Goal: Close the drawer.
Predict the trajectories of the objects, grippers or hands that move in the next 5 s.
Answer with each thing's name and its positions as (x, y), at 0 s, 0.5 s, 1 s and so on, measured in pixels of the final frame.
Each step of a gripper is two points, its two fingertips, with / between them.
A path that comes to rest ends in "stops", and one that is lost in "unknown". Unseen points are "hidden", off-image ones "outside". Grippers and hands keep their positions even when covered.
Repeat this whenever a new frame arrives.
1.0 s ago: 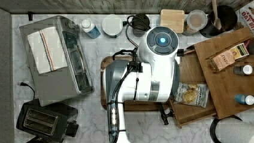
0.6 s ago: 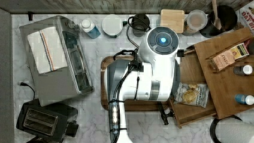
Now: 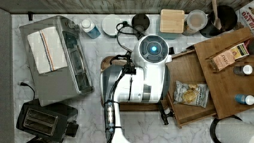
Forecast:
wooden drawer with black handle: (192, 85) (192, 85) (192, 85) (192, 85) (192, 85) (192, 85) (192, 85) (197, 83) (203, 81) (213, 77) (221, 74)
gray bag of potato chips: (191, 94) (191, 94) (191, 94) (191, 94) (191, 94) (191, 94) (191, 94) (195, 93) (197, 92) hidden hidden
gripper: (139, 65)/(136, 63) (135, 74)/(131, 73) (135, 82)/(131, 82) (139, 88)/(136, 89) (142, 88)/(138, 89) (144, 89)/(141, 90) (154, 96)/(151, 97) (156, 95)/(153, 97) (163, 94)/(161, 96) (178, 88)/(175, 89) (192, 85)/(189, 86)

